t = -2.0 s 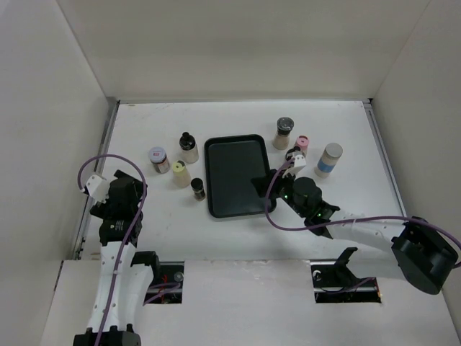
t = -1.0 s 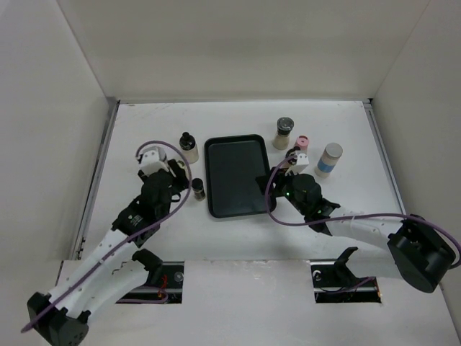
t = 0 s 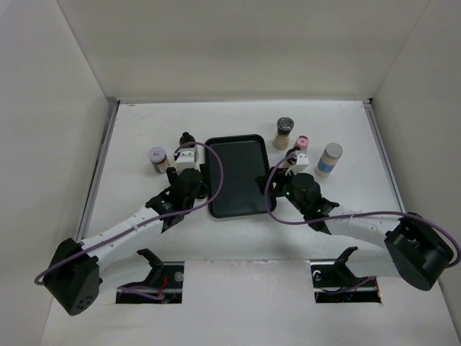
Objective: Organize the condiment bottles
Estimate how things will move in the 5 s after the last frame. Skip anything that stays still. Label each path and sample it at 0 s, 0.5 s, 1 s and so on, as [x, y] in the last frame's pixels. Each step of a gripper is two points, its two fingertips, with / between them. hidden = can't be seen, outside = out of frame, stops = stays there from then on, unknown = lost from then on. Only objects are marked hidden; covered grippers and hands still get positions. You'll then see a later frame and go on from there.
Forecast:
small dark spice jar: [198, 189] [198, 189] hidden hidden [218, 145] [218, 145] [218, 145] [218, 145] [218, 145] hidden [218, 145]
yellow-capped shaker: hidden [181, 174] [181, 174] [181, 174] [181, 174] [181, 174] hidden hidden hidden [218, 161] [218, 161]
robot's left gripper: [186, 180]/[205, 178] [193, 180]/[203, 180] [202, 147]/[213, 146] [211, 137]/[221, 137] [209, 139]/[227, 138] [181, 139]/[204, 135] [170, 167]/[190, 162] [175, 161]/[187, 158] [209, 150]/[221, 149] [206, 154]/[228, 152] [176, 141]/[198, 135]

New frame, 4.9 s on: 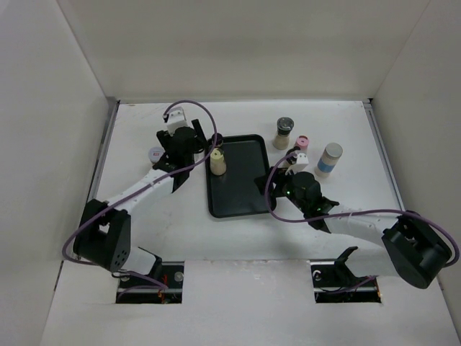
robot's left gripper: [177, 141]/[199, 134] [181, 142]/[194, 139] [184, 147]/[200, 144] [204, 168]/[220, 169] [214, 169]/[229, 169] [190, 162]/[213, 158] [151, 163]/[171, 153] [154, 156]/[169, 148] [160, 163]/[175, 157] [187, 176]/[204, 175] [212, 187]/[229, 190]

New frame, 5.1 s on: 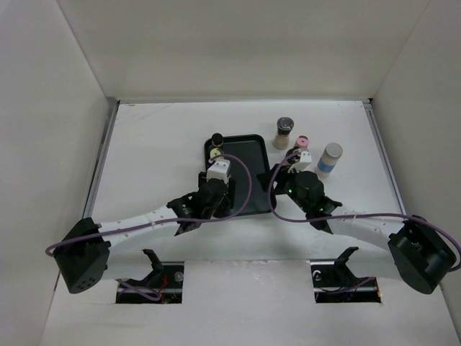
brown bottle with black cap: [291, 162] [291, 162] [291, 162] [291, 162] [287, 159] [261, 149] [250, 144] stops
robot's left gripper: [216, 187]/[232, 191] [216, 187]/[236, 193] [187, 169]/[214, 167] [164, 178]/[188, 168] [166, 178]/[188, 167] [167, 179]/[189, 169] stops
robot's right gripper: [258, 175]/[271, 174] [262, 170]/[278, 170] [284, 150]/[306, 156] [284, 154]/[305, 159] [281, 150]/[298, 152] [246, 130]/[263, 130] [243, 136]/[261, 136] [266, 108]/[290, 110] [276, 122]/[299, 123] [276, 125]/[291, 125] [276, 116]/[293, 117]

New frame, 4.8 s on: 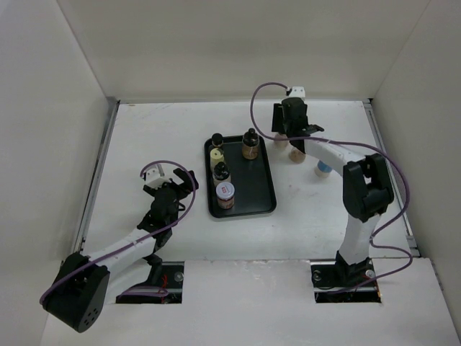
grinder with gray top: [284, 131] [273, 148] [255, 160] stops
pink-capped shaker: [300, 149] [300, 149] [300, 149] [300, 149] [300, 149] [300, 149] [269, 172] [256, 180] stops
robot's right gripper: [277, 122]/[293, 122] [265, 134]/[282, 133] [246, 152]/[262, 149] [262, 135]/[286, 134] [294, 136]/[315, 140] [299, 138]/[311, 141] [267, 159]/[280, 159] [251, 168]/[264, 166] [257, 165]/[279, 163] [321, 138]/[345, 148] [325, 148]/[340, 154]

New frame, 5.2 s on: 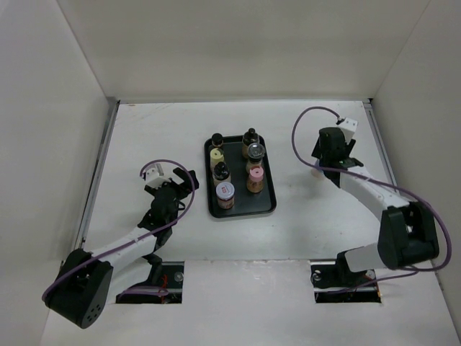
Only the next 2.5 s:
white shaker with blue label: [325, 161] [286, 175] [264, 188] [261, 192] stops
robot's right gripper: [322, 148]/[337, 154] [279, 169]/[296, 168] [255, 180]/[271, 177] [249, 176]/[273, 172] [304, 154]/[325, 164] [309, 159]/[326, 172]

